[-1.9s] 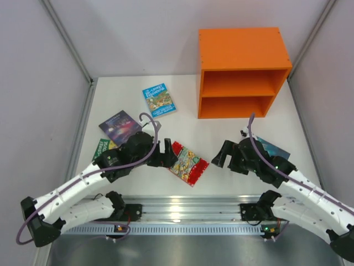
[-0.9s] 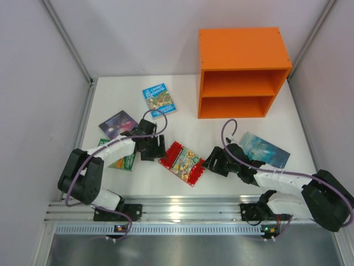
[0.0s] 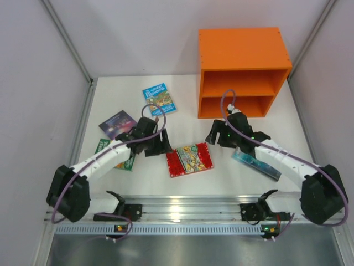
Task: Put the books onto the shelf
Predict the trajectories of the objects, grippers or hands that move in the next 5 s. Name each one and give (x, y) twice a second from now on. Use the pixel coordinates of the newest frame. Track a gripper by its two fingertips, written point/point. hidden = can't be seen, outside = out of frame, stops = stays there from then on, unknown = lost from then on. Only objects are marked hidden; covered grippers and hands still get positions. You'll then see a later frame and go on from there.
red paperback book: (189, 160) (192, 162) (194, 165) (193, 165) (193, 163) (193, 162) (193, 160) (197, 151) (214, 131) (238, 106) (249, 89)
robot's left gripper: (160, 154)/(172, 151) (172, 152)/(181, 153) (171, 169)/(180, 169) (179, 162)/(183, 162) (181, 162)/(181, 162) (180, 162)/(180, 162) (180, 163)/(180, 163) (172, 164)/(179, 158) (165, 148)/(174, 142) (163, 155)/(172, 149) (162, 158)/(170, 153)
robot's right gripper: (207, 140)/(220, 142) (202, 164)/(213, 172) (200, 149)/(213, 155) (198, 167)/(211, 173) (193, 165)/(207, 170) (194, 164)/(207, 169) (193, 163)/(204, 170) (199, 163)/(201, 164) (222, 132)/(223, 134) (241, 109)/(242, 111) (245, 96)/(246, 98)

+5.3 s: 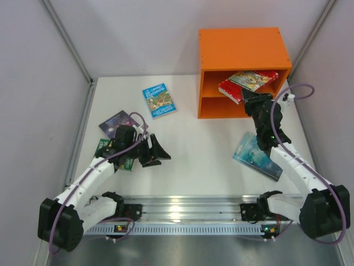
red paperback book: (248, 83) (230, 77) (228, 79) (227, 84) (226, 83) (226, 82) (226, 82) (225, 80) (225, 78) (225, 76) (225, 75)
robot's left gripper: (161, 162)/(170, 157) (160, 166)/(169, 161) (160, 166)/(169, 162) (160, 168)/(169, 163) (160, 168)/(168, 163) (159, 168)/(167, 163) (158, 169)/(167, 164) (158, 171)/(167, 165) stops
robot's right gripper: (243, 90)/(244, 92) (222, 84)/(223, 86) (214, 89)/(218, 96) (216, 95)/(222, 103) (215, 91)/(217, 95) (216, 89)/(219, 94) (228, 95)/(230, 99) (226, 93)/(227, 96) (224, 90)/(224, 92) (222, 88)/(222, 90) (226, 86)/(229, 94)

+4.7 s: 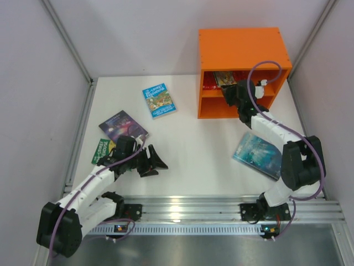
teal ocean-cover book: (262, 156) (262, 156) (262, 156) (262, 156) (262, 156) (261, 156) (245, 155) (226, 159) (208, 164) stops
robot's left gripper: (158, 172)/(167, 167) (157, 171)/(166, 166) (157, 170)/(166, 165) (136, 140)/(148, 133) (115, 144)/(121, 132) (147, 150)/(156, 143) (157, 153)/(167, 148) (169, 163)/(179, 160) (171, 146)/(183, 145) (178, 152)/(187, 152) (179, 169)/(184, 168)
robot's right gripper: (222, 87)/(223, 91) (247, 90)/(253, 104) (282, 137)/(290, 155) (246, 127)/(258, 141) (228, 133)/(240, 144) (282, 150)/(291, 169) (260, 142)/(272, 152) (223, 149)/(233, 153) (221, 136)/(236, 145) (224, 162)/(237, 174) (220, 162)/(232, 174)

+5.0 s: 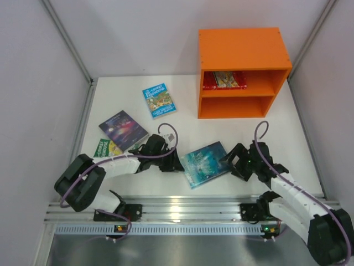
teal ocean-cover book: (206, 165) (205, 163) (205, 163) (204, 162) (202, 160) (200, 161) (199, 163) (198, 164) (196, 162) (197, 158) (210, 147)
robot's left gripper: (179, 170)/(184, 169) (181, 149)/(189, 149) (188, 161)/(189, 161) (187, 166)/(188, 166) (186, 168)/(187, 168) (185, 169)/(186, 168) (183, 169)/(184, 169) (182, 170)/(182, 169) (180, 169)/(181, 168) (170, 159)/(177, 156) (168, 159)/(176, 157)
robot's right gripper: (220, 161)/(232, 173) (217, 155)/(231, 164) (215, 165)/(226, 175) (210, 156)/(222, 165) (205, 154)/(217, 160) (204, 159)/(215, 162) (204, 163)/(213, 166) (203, 166)/(210, 169) (203, 165)/(206, 167) (205, 160)/(207, 162) (215, 160)/(217, 162)

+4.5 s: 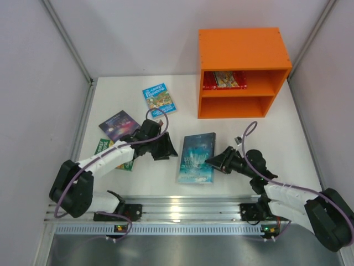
teal ocean-cover book: (197, 158) (210, 147) (224, 135) (236, 123) (242, 112) (231, 108) (227, 111) (224, 116) (224, 115) (225, 107) (225, 108)
robot's left gripper: (169, 157)/(177, 155) (168, 159)/(176, 157) (167, 158)/(174, 156) (165, 160)/(172, 158) (166, 162)/(173, 160) (163, 163)/(171, 162) (162, 164)/(170, 162) (162, 168)/(169, 166) stops
robot's right gripper: (206, 160)/(207, 162) (216, 159)/(218, 161) (232, 146)/(232, 149) (240, 125)/(241, 129) (244, 114)/(244, 118) (230, 110)/(231, 114) (224, 114)/(225, 117) (217, 124)/(220, 131) (215, 125)/(218, 131) (212, 112)/(214, 117) (222, 113)/(225, 122)

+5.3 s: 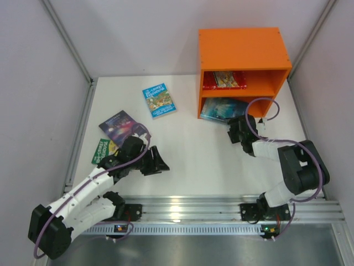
teal ocean-cover book: (225, 109) (223, 107) (222, 106) (221, 105) (221, 105) (221, 102) (221, 100) stops
robot's left gripper: (161, 171)/(169, 168) (161, 171)/(169, 169) (161, 172)/(169, 170) (162, 172)/(169, 170) (162, 172)/(169, 169) (162, 172)/(169, 169) (162, 172)/(169, 169) (162, 172)/(169, 169) (159, 163)/(168, 160) (124, 139)/(134, 128) (110, 155)/(117, 141)
robot's right gripper: (227, 119)/(229, 131) (231, 119)/(232, 127) (231, 115)/(232, 120) (228, 113)/(230, 120) (226, 114)/(228, 119) (226, 113)/(226, 116) (225, 110)/(225, 113) (224, 108)/(224, 112) (224, 101)/(225, 110) (197, 125)/(203, 135) (194, 145)/(201, 153)

